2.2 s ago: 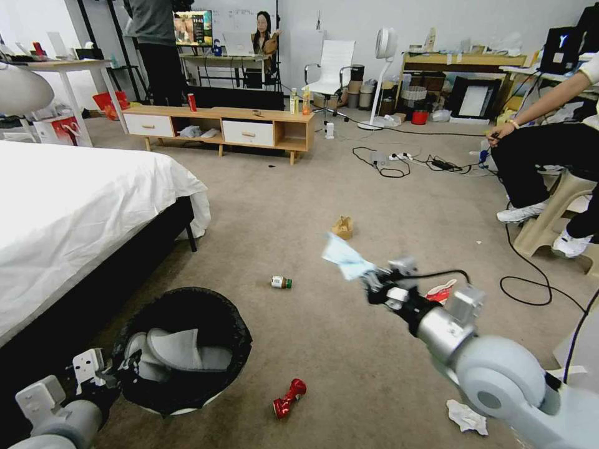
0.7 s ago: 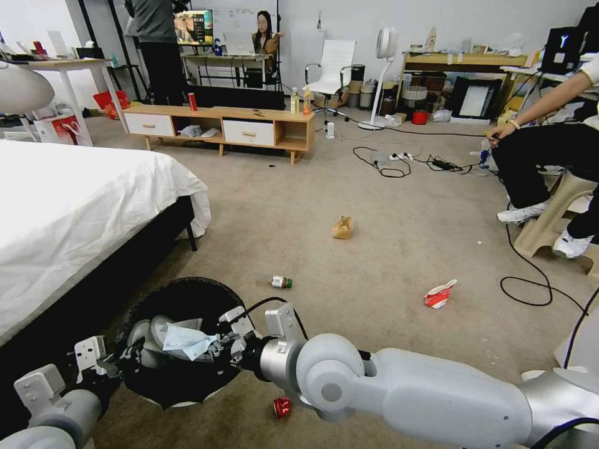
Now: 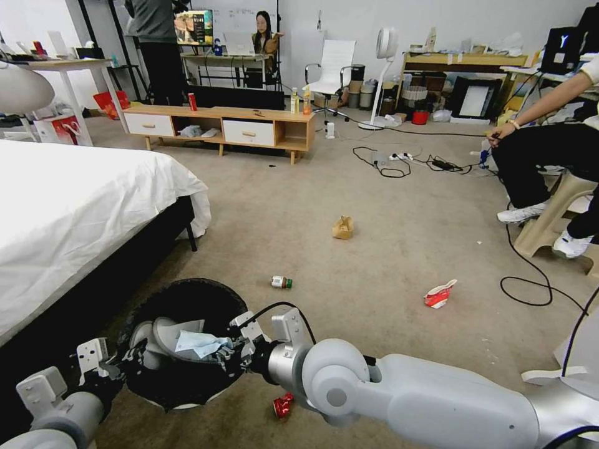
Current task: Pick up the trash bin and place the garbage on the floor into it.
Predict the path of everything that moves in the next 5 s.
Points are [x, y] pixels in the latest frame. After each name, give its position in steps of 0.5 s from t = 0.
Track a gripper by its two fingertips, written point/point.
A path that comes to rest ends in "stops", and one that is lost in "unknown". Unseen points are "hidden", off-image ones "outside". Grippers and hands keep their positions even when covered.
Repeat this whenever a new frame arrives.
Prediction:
trash bin with black liner: [184, 344] [186, 345] [187, 346] [177, 355] [158, 362] [142, 370] [140, 370] [150, 368] [159, 366] [163, 366] [165, 367]
light blue face mask: [202, 344] [208, 366] [207, 371] [193, 381] [177, 388] [162, 396] [162, 395] [172, 393] [181, 390] stops
robot's left gripper: [140, 344]/[143, 342] [142, 345]/[145, 344] [142, 347]/[145, 346] [127, 356]/[130, 354] [107, 364]/[111, 363] [85, 376]/[89, 374] [89, 376]/[92, 374] [109, 369]/[113, 367] stops
robot's right gripper: [215, 348]/[209, 351] [232, 336]/[201, 352] [240, 315]/[199, 337] [299, 209]/[260, 217] [413, 183]/[373, 191] [434, 211]/[391, 218] [425, 236]/[382, 246] [461, 254]/[411, 259] [479, 268]/[423, 269] [484, 280]/[428, 277] [483, 279]/[428, 277]

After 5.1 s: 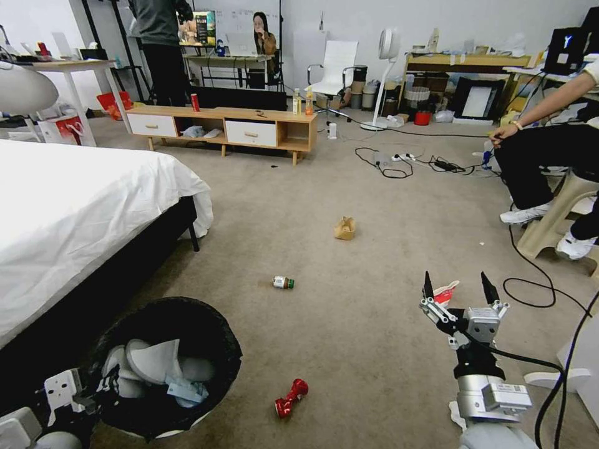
robot's right gripper: [482, 278]/[428, 277] [482, 277]/[427, 277] [476, 273]/[422, 275] [472, 272]/[420, 274] [468, 273]/[417, 276] [450, 281]/[403, 287] [379, 339]/[344, 345] [338, 349]/[308, 368] [322, 349]/[300, 377] [305, 351]/[292, 386] [295, 358]/[285, 398]

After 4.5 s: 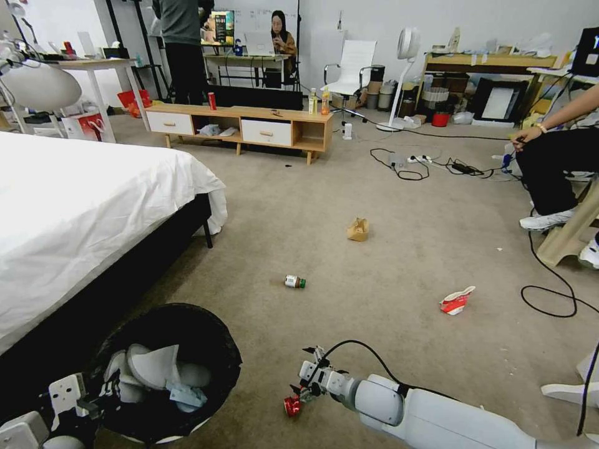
robot's right gripper: [305, 351]/[292, 386] [295, 358]/[285, 398] [290, 372]/[281, 413] [299, 376]/[290, 416] [299, 369]/[290, 406] [288, 373]/[279, 411] [298, 385]/[286, 422] [301, 382]/[288, 418] [294, 382]/[281, 418] [298, 387]/[285, 423] [294, 381]/[281, 414]

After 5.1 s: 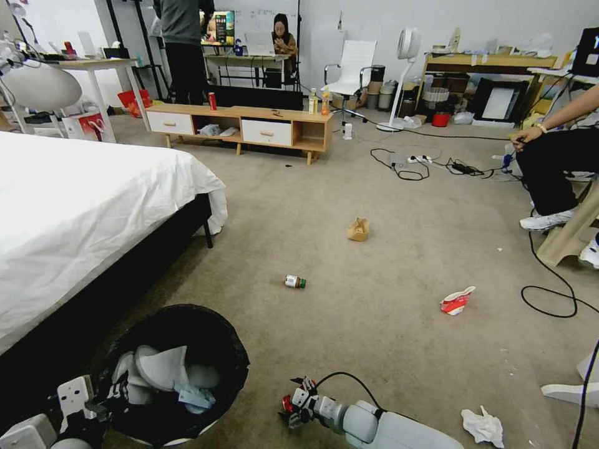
trash bin with black liner: [174, 375] [175, 374] [179, 373] [181, 372] [183, 371] [188, 370] [188, 368] stops
light blue face mask: [195, 397] [196, 395] [200, 395] [202, 394] [204, 392] [208, 391] [209, 389] stops
crushed red can: [299, 398] [307, 395] [318, 390] [333, 356] [319, 295] [270, 240] [227, 250] [186, 303] [176, 321] [181, 329] [177, 337]
robot's left gripper: [121, 377]/[124, 375] [121, 375]/[125, 374] [128, 374]/[131, 373] [128, 374]/[131, 373] [130, 372]/[133, 370] [136, 368]/[140, 367] [139, 365]/[142, 364] stops
robot's right gripper: [294, 381]/[280, 414] [292, 392]/[284, 412] [298, 391]/[291, 407] [319, 352]/[309, 365] [321, 282]/[307, 292] [259, 203]/[240, 213] [194, 242]/[171, 256] [167, 294]/[145, 311] [161, 308]/[139, 327] [170, 317]/[149, 335] [165, 325]/[144, 342]

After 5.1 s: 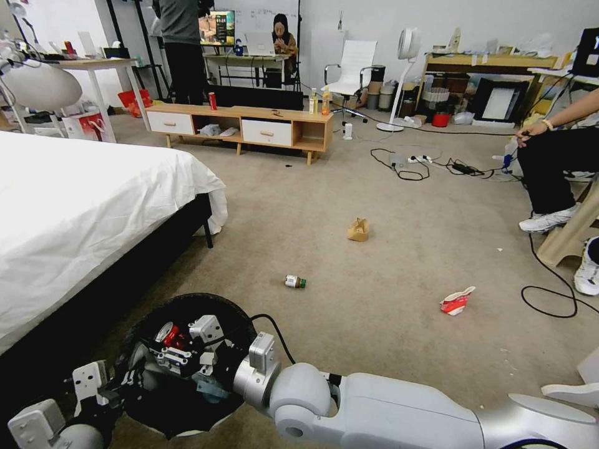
trash bin with black liner: [186, 365] [187, 365] [187, 366] [185, 367] [175, 373] [178, 373] [182, 370] [182, 369] [181, 368] [178, 368] [176, 368]
light blue face mask: [212, 386] [212, 389] [212, 391] [209, 393] [200, 400] [202, 400] [205, 396] stops
crushed red can: [176, 339] [189, 361] [201, 384] [202, 390] [191, 396] [195, 396] [198, 392] [198, 390] [198, 389] [195, 389] [193, 390]
robot's left gripper: [138, 363]/[142, 361] [138, 363]/[141, 362] [137, 364]/[140, 363] [132, 365]/[135, 364] [120, 374]/[123, 373] [122, 372]/[126, 371] [128, 368]/[132, 367] [128, 367]/[131, 366] [129, 365]/[132, 364] [127, 366]/[130, 364] [122, 367]/[126, 366]
robot's right gripper: [165, 325]/[144, 342] [185, 315]/[143, 350] [195, 302]/[153, 335] [323, 159]/[281, 166] [488, 142]/[434, 141] [566, 197]/[498, 193] [563, 249]/[493, 241] [550, 259]/[482, 252] [535, 270]/[469, 263] [517, 274]/[454, 270] [503, 278]/[443, 275]

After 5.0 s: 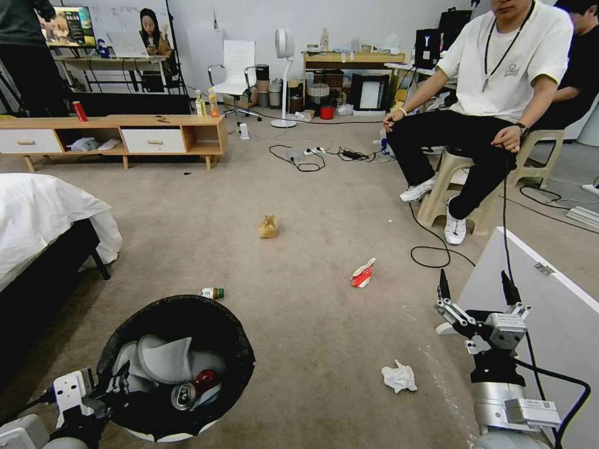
light blue face mask: [202, 393] [201, 395] [201, 395] [201, 396] [200, 396] [197, 396] stops
robot's right gripper: [503, 278]/[443, 275] [504, 279]/[444, 276] [505, 280]/[444, 277] [504, 282]/[444, 280] [490, 321]/[440, 318] [457, 372]/[413, 369] [450, 394]/[410, 391] [445, 403]/[409, 398] [445, 410]/[412, 405] [434, 412]/[401, 408] [422, 410]/[401, 408]

